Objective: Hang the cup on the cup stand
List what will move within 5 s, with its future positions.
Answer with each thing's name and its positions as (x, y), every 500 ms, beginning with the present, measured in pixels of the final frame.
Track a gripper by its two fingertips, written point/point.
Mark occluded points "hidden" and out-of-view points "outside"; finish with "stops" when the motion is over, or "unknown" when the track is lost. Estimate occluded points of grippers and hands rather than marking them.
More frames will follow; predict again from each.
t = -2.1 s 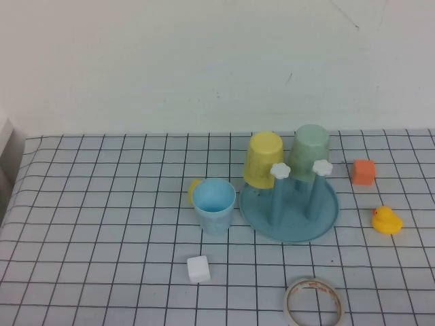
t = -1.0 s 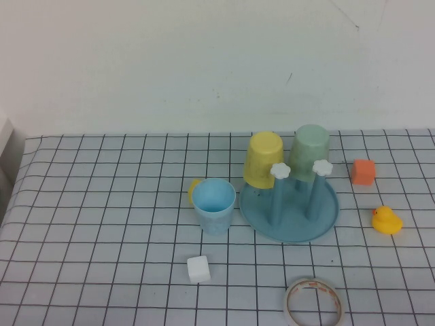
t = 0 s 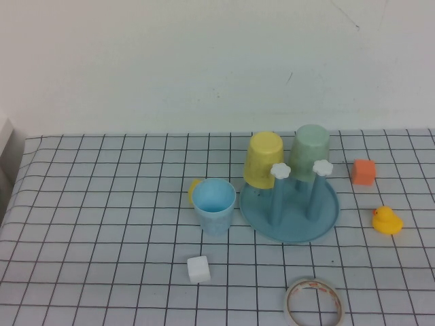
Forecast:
light blue cup: (214, 206) (214, 206) (214, 206) (214, 206) (214, 206) (214, 206) (214, 206) (214, 206) (214, 206) (216, 207) (217, 198)
robot's left gripper: outside outside outside (24, 274)/(24, 274) (26, 277)/(26, 277) (29, 282)/(29, 282) (37, 286)/(38, 286) (37, 284)/(37, 284) (38, 283)/(38, 283) (45, 275)/(45, 275) outside
robot's right gripper: outside outside outside outside outside (424, 270)/(424, 270) (259, 218)/(259, 218) (213, 202)/(214, 196) (210, 221)/(212, 198) (213, 221)/(214, 217) (215, 211)/(215, 210)

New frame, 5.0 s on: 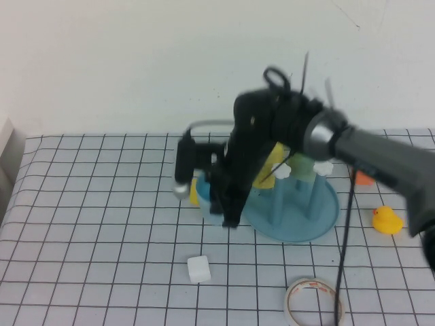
light blue cup: (217, 198) (217, 73) (286, 132) (320, 164) (327, 154) (303, 149) (255, 182) (231, 191) (220, 191) (209, 181) (206, 179)
robot's left gripper: outside outside outside outside (115, 185)/(122, 160) (159, 221)/(164, 188) (182, 219)/(190, 187) (195, 237)/(203, 194) (199, 195)/(205, 151) (195, 192)/(202, 149) (193, 190)/(202, 147)
robot's right gripper: (215, 211)/(215, 210) (224, 85)/(224, 84) (295, 146)/(295, 144) (316, 204)/(317, 202) (323, 175)/(325, 174) (288, 173)/(290, 171) (242, 211)/(243, 210) (216, 217)/(217, 215) (205, 207)/(206, 205) (183, 215)/(184, 213) (177, 213)/(177, 211)

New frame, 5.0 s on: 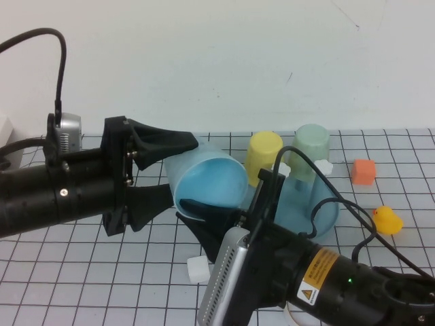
light blue cup: (206, 179) (196, 186) (184, 188) (184, 189) (204, 197) (193, 162) (182, 128) (214, 106) (262, 111) (284, 122) (286, 137)
robot's left gripper: (193, 190)/(202, 147) (193, 194)/(203, 145) (196, 194)/(205, 145) (197, 191)/(205, 146) (196, 192)/(206, 152) (192, 190)/(204, 155) (175, 119)/(196, 99) (212, 67)/(249, 83) (263, 67)/(299, 86) (296, 90)/(326, 109) (294, 107)/(321, 131)
robot's right gripper: (177, 213)/(177, 211) (166, 222)/(167, 219) (152, 226)/(152, 223) (152, 227)/(152, 224) (186, 240)/(186, 238) (177, 254)/(197, 215) (228, 325)/(246, 278) outside outside outside outside

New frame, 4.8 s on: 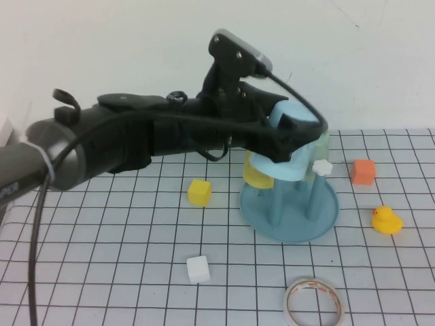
light blue cup: (285, 141) (288, 132) (282, 145) (276, 160) (279, 177) (281, 192) (275, 192) stops
robot's left gripper: (292, 107)/(320, 127) (292, 94)/(322, 112) (283, 120)/(313, 130) (277, 135)/(305, 145) (272, 137)/(307, 147) (257, 37)/(269, 44) outside outside (131, 165)/(131, 165) (115, 284)/(115, 284) (49, 294)/(49, 294)

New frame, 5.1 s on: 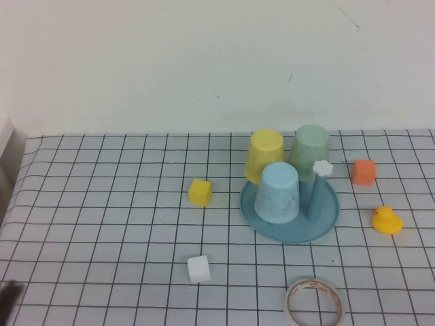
robot's left gripper: (19, 287)/(19, 287) outside outside outside outside outside outside outside stops

